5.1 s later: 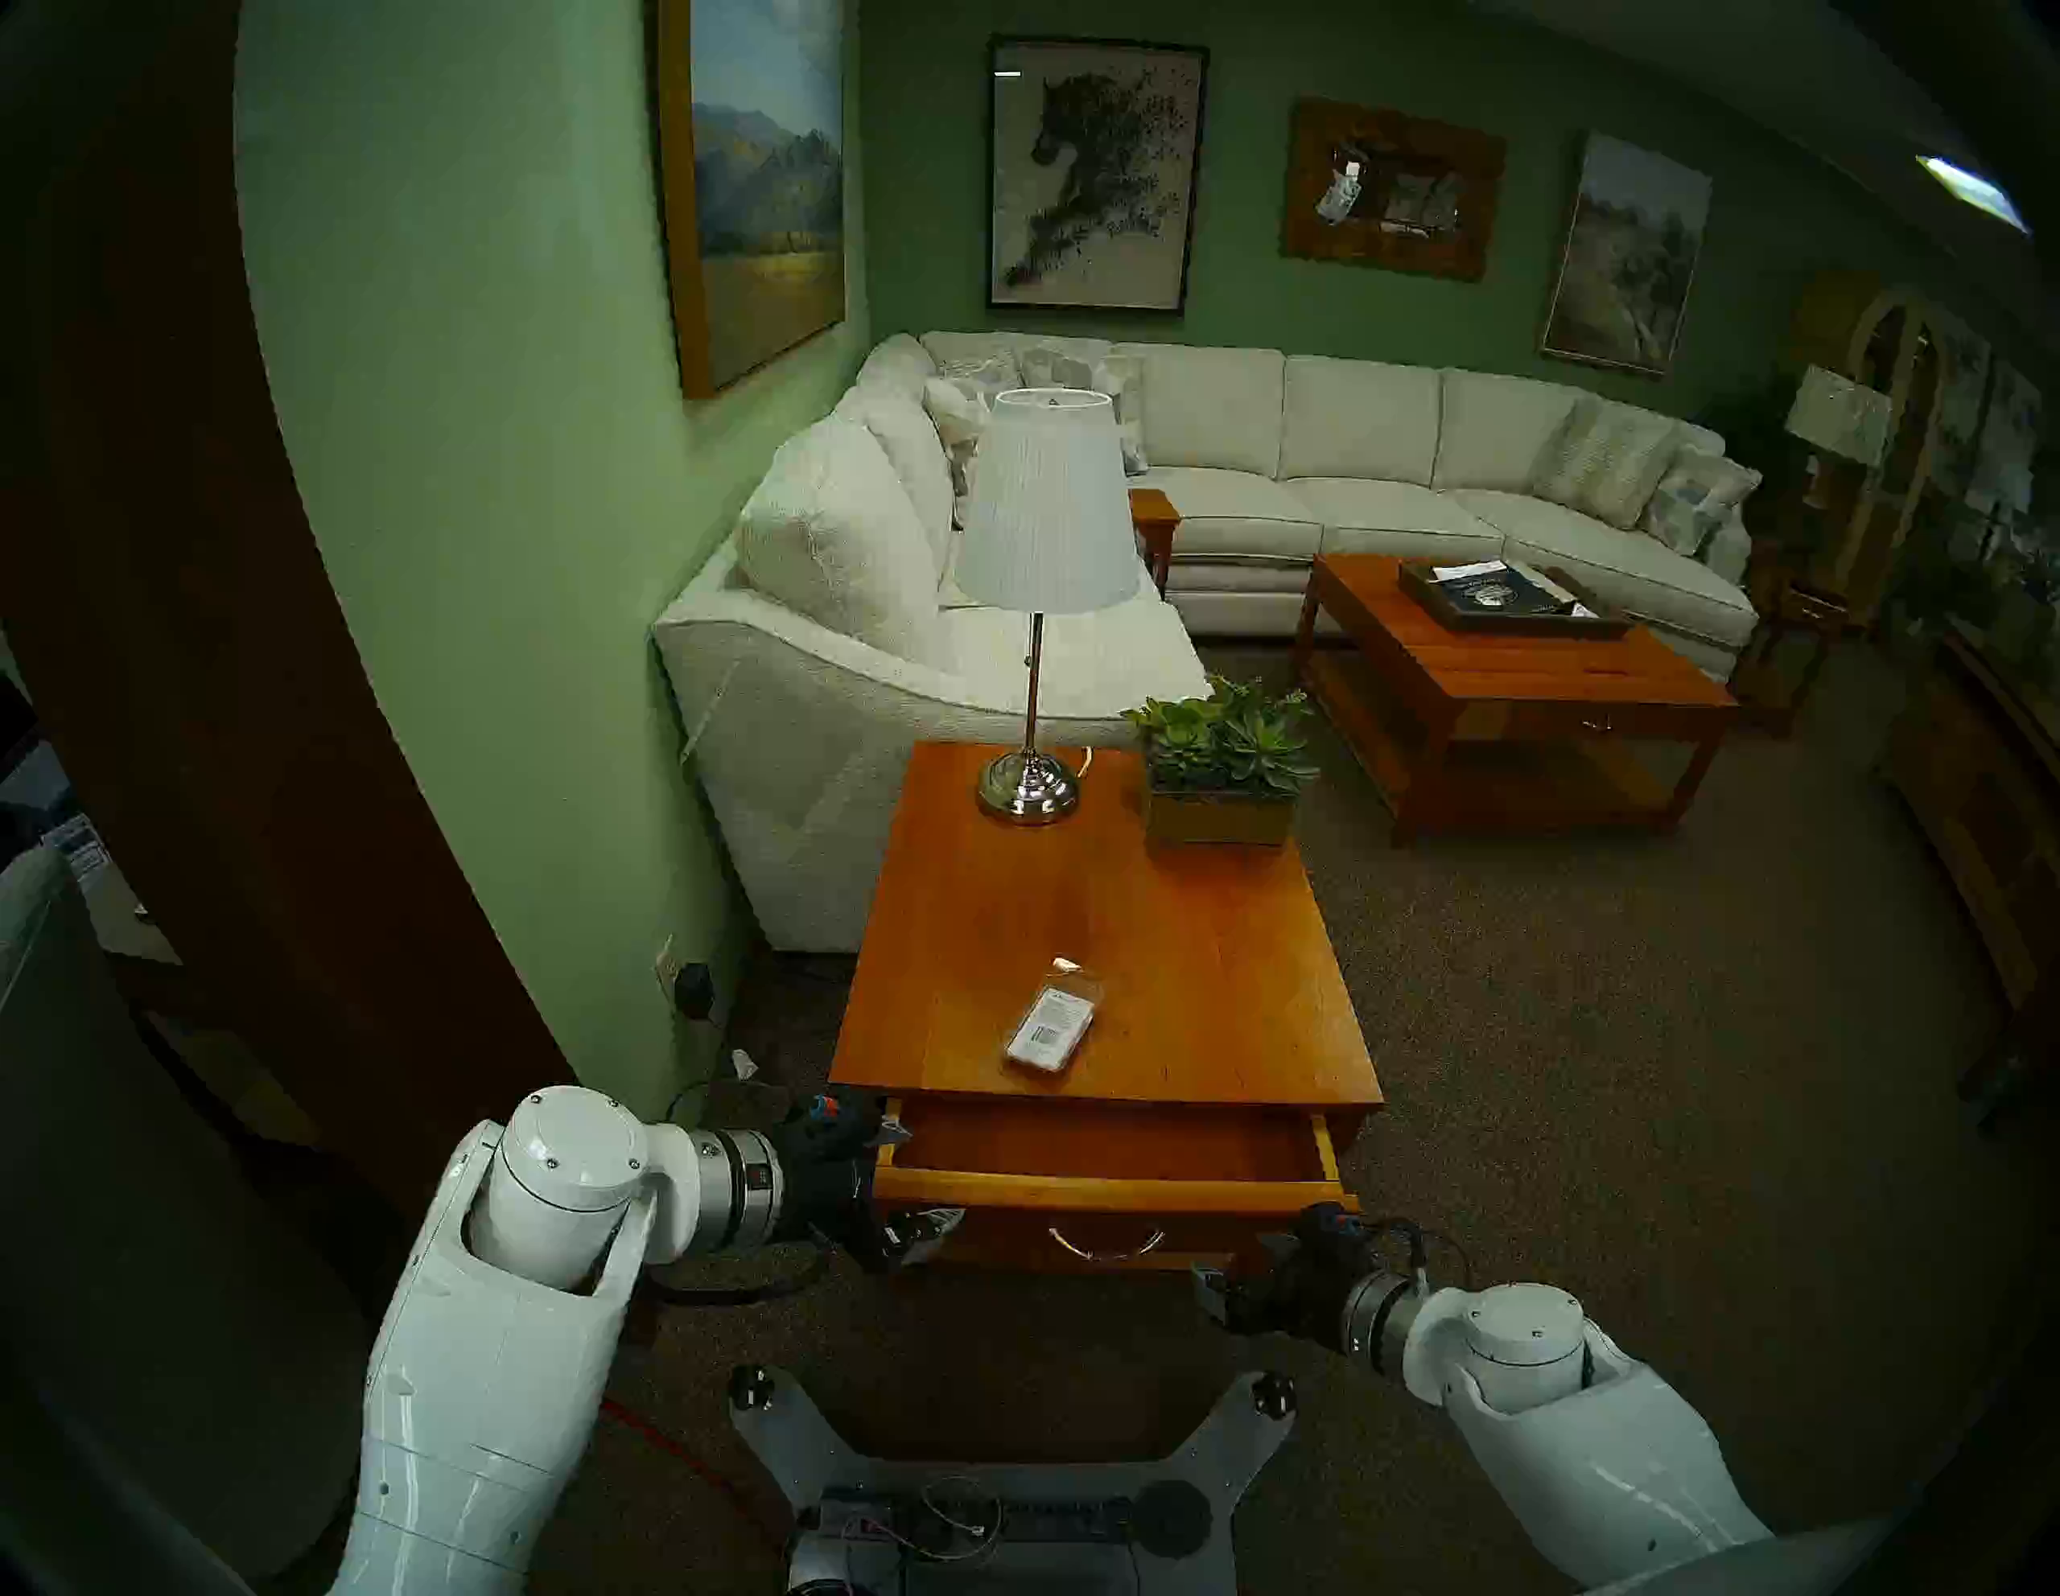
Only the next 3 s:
wooden drawer with metal handle: (1107, 1168) (1107, 1152) (1105, 1133) stops
robot's right gripper: (1290, 1263)/(1225, 1293) (1260, 1226)/(1193, 1250) (1250, 1178)/(1182, 1197) (1260, 1164)/(1194, 1182) (1264, 1152)/(1207, 1185) (1305, 1202)/(1250, 1248) (1364, 1189)/(1306, 1246)

